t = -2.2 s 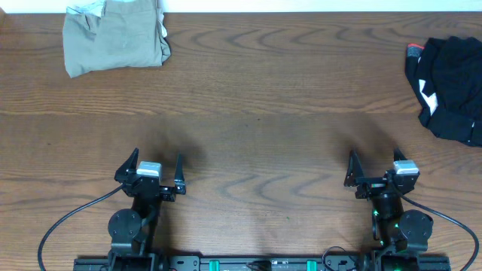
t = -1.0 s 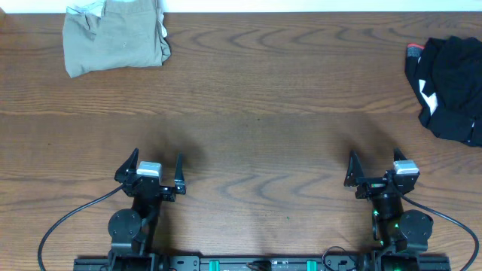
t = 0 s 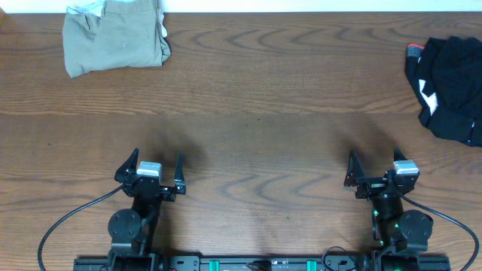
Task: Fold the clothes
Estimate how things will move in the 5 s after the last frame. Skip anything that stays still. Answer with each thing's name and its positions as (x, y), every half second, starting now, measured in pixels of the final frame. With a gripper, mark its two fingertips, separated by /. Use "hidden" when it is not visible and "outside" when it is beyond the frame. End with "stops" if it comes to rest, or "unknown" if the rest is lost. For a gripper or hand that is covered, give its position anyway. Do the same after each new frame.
black shirt with white logo: (456, 78) (456, 78) (456, 78) (456, 78) (456, 78) (456, 78) (456, 78) (456, 78) (456, 78) (457, 76) (457, 66)
white shirt with green print: (444, 95) (444, 95) (444, 95) (444, 95) (444, 95) (444, 95) (444, 95) (444, 95) (444, 95) (445, 93) (447, 81)
robot's right gripper: (354, 151)/(394, 150) (354, 151)/(394, 150) (354, 151)/(394, 150) (350, 150)/(389, 144) (349, 153)/(388, 137) (395, 99)/(439, 108) (428, 89)/(468, 104) (445, 113)/outside (433, 114)/(470, 126) (449, 121)/(455, 122) (470, 87)/(470, 87)

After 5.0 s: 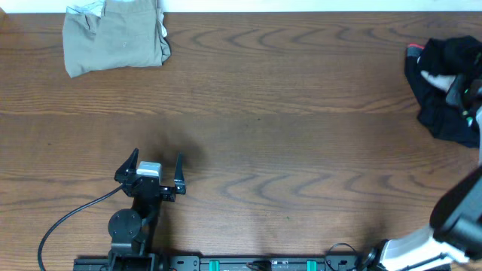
black shirt with white logo: (457, 66) (433, 83) (423, 101) (402, 91) (351, 85) (305, 111) (294, 110) stops
white shirt with green print: (447, 81) (397, 118) (389, 141) (389, 141) (390, 138) (393, 132) (392, 134) (392, 134) (393, 132) (398, 128) (402, 123)
dark shorts with red-trimmed waistband: (429, 86) (420, 96) (420, 96) (420, 96) hidden (420, 96) stops
robot's right gripper: (470, 87)/(470, 87) (468, 63)/(472, 65) (468, 63)/(468, 63) (392, 26)/(392, 26) (287, 33)/(287, 33) (250, 61)/(255, 60) (339, 73)/(367, 74) (381, 120)/(412, 137) (375, 142)/(401, 161) (379, 152)/(387, 159) (409, 135)/(409, 135)

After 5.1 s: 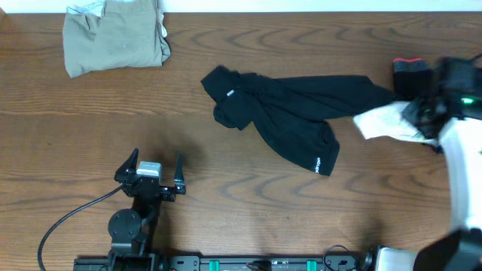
white shirt with green print: (403, 122) (424, 123) (445, 124) (450, 127) (450, 128) (455, 127) (464, 126) (468, 142) (468, 146) stops
robot's right gripper: (426, 119)/(426, 119) outside outside (475, 88)/outside (429, 109)/(455, 138) (436, 128)/(458, 150) outside outside (437, 97)/(466, 119) (384, 83)/(417, 94) (379, 93)/(406, 103)

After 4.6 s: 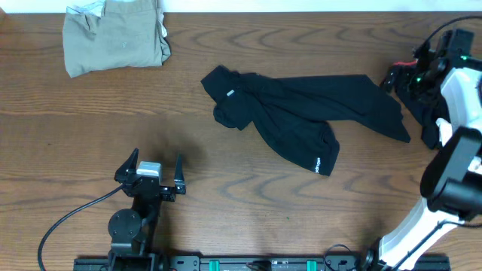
black shirt with white logo: (300, 111) (300, 111) (302, 111) (323, 110) (339, 115) (341, 120) stops
robot's left gripper: (139, 150)/(179, 154) (139, 150)/(179, 154) (139, 150)/(180, 154) (139, 150)/(179, 154) (139, 150)/(179, 154) (139, 150)/(179, 154) (173, 146)/(209, 167) (184, 146)/(216, 177) (213, 151)/(238, 171) (252, 167)/(288, 180) (285, 172)/(319, 175)
robot's right gripper: (382, 87)/(415, 97) (379, 94)/(403, 103) (387, 102)/(387, 102) (415, 77)/(415, 77) (426, 91)/(432, 94) (423, 97)/(456, 114) (407, 102)/(443, 126) (404, 101)/(438, 125) stops

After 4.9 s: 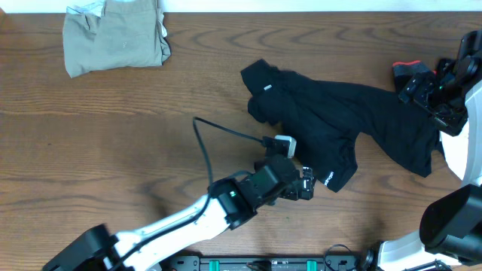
robot's left gripper: (284, 167)/(318, 173) (298, 184)/(327, 183) (303, 177)/(341, 178) (305, 178)/(341, 178) (313, 176)/(349, 173) (310, 176)/(345, 173) (294, 163)/(325, 164) (283, 155)/(313, 159) (317, 150)/(328, 154) (333, 172)/(334, 172) (334, 179)/(335, 179)

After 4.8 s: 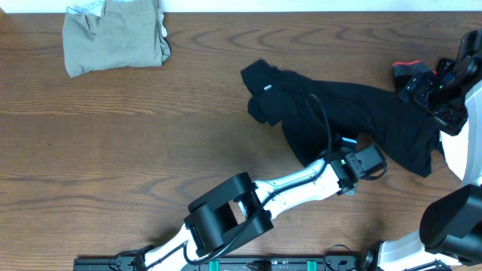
black shirt with white logo: (341, 120) (340, 118) (330, 119) (285, 128) (276, 130) (276, 130) (276, 130) (276, 130) (276, 130) (274, 130) (272, 129)
robot's left gripper: (336, 176)/(337, 176) (322, 178)/(322, 178) (253, 151)/(253, 151) (187, 142)/(188, 142) (178, 141)/(178, 140) (186, 137)/(202, 135) (189, 142)/(206, 140) (191, 145)/(207, 143) (189, 144)/(205, 142) (189, 145)/(205, 143) (193, 143)/(209, 142)
robot's right gripper: (402, 99)/(436, 124) (402, 100)/(436, 125) (402, 102)/(435, 127) (391, 102)/(424, 127) (335, 125)/(370, 137) (301, 158)/(339, 157) (303, 184)/(341, 188) (294, 220)/(331, 225) (289, 219)/(325, 228) (292, 201)/(327, 213) (302, 205)/(323, 213)

